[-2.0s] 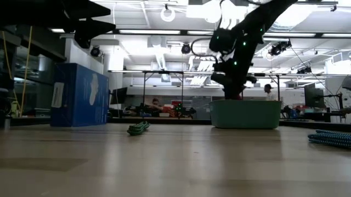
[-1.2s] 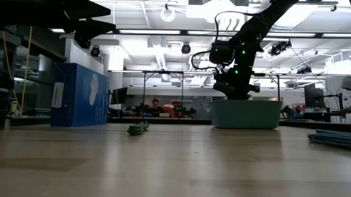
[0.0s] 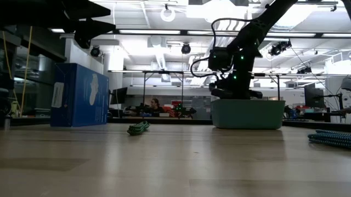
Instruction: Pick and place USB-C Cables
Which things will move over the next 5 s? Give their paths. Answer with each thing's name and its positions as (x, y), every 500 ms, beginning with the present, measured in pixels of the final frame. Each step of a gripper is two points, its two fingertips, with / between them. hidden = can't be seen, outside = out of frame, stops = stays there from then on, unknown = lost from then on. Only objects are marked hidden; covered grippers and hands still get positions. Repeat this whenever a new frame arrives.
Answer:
robot's left gripper: (114, 26)/(111, 14) (114, 27)/(111, 14) (114, 27)/(111, 14) (114, 29)/(111, 16) (114, 29)/(111, 16) (114, 29)/(110, 17) (120, 39)/(120, 23) (131, 93)/(141, 89) (136, 118)/(147, 115) (135, 122)/(148, 122) (133, 131)/(145, 132)
robot's right gripper: (230, 120)/(236, 120) (229, 120)/(238, 120) (226, 92)/(233, 93) (217, 53)/(219, 62) (219, 4)/(215, 16) stops

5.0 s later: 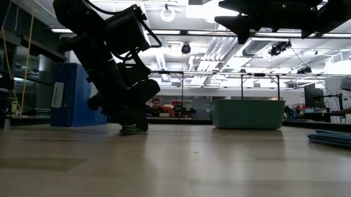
green braided cable: (133, 129) (132, 129) (128, 127) (128, 86) (131, 32) (132, 29) (139, 20) (140, 17) (139, 14) (137, 7) (136, 3)
robot's left gripper: (133, 131)/(145, 132) (133, 133)/(143, 134) (134, 132)/(134, 132) (147, 85)/(148, 85) (133, 28)/(133, 28) (137, 28)/(137, 28) (147, 16)/(147, 16) (147, 15)/(147, 15) (147, 11)/(147, 11) (147, 2)/(147, 2) outside
robot's right gripper: (218, 4)/(214, 17) (218, 4)/(214, 17) (218, 5)/(214, 18) (218, 7)/(214, 20) (218, 5)/(214, 18) (215, 11)/(212, 25) (173, 15)/(174, 27) outside/(151, 12) outside/(153, 9) outside/(152, 8) outside

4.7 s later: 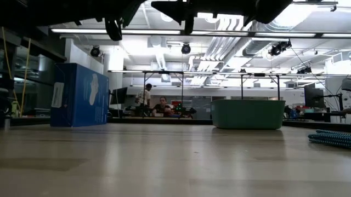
green braided cable: (137, 4) (136, 2) (145, 5) (147, 6) (148, 7) (148, 8) (162, 13) (187, 21) (213, 30) (240, 38) (227, 38)
robot's left gripper: outside outside outside outside outside (158, 1)/outside (157, 14)/(156, 2) (129, 29)/(127, 18) (119, 30)/(117, 19) (120, 26)/(117, 14) (120, 25)/(117, 13)
robot's right gripper: outside/(152, 3) outside outside outside outside outside outside (179, 29)/(179, 30) (216, 31)/(216, 31) (221, 28)/(221, 28) (211, 24)/(211, 24)

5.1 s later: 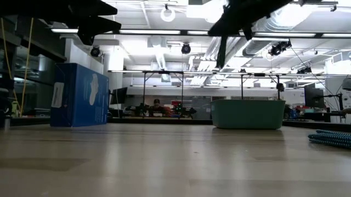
green braided cable: (224, 38) (242, 80) hidden hidden hidden hidden hidden hidden hidden hidden hidden
robot's right gripper: (209, 33)/(209, 33) (228, 82)/(228, 82) (241, 106)/(241, 106) (243, 112)/(243, 112) (242, 113)/(243, 112) stops

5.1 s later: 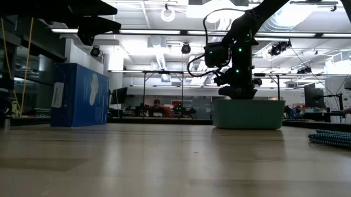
robot's right gripper: (240, 114)/(244, 112) (249, 110)/(252, 107) (226, 61)/(230, 62) (205, 14)/(204, 20) (208, 4)/(207, 14) (294, 24)/(300, 36) outside (343, 138)/outside outside outside outside

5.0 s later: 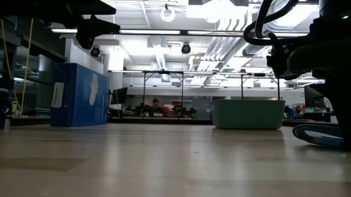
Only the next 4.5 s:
blue braided cable: (330, 136) (330, 136) (334, 120) (338, 101) (323, 91) (245, 51) (207, 24) (210, 29) (220, 41) (230, 54)
robot's left gripper: (119, 27)/(116, 13) (119, 27)/(116, 13) (119, 27)/(116, 13) (119, 27)/(116, 13) (119, 28)/(116, 14) (119, 27)/(117, 13) (128, 21)/(125, 9) stops
robot's right gripper: outside outside outside outside outside (223, 38)/(223, 38) (201, 2)/(201, 2) (201, 5)/(201, 5) (202, 28)/(202, 28) (224, 49)/(224, 49)

